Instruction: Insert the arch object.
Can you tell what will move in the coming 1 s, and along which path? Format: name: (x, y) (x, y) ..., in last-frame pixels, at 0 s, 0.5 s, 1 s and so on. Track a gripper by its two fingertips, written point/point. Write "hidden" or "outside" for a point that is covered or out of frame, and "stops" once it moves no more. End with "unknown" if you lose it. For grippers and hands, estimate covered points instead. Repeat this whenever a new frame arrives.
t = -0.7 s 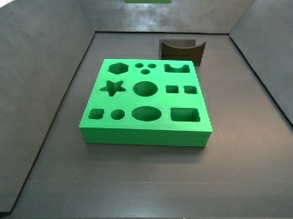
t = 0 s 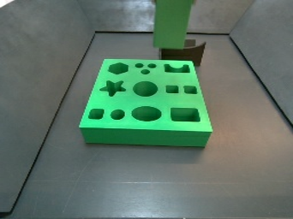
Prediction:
green arch block: (173, 18) (179, 40) (181, 48)
robot gripper: (154, 4)/(194, 5) (164, 30)/(198, 31) (166, 39)/(198, 40)

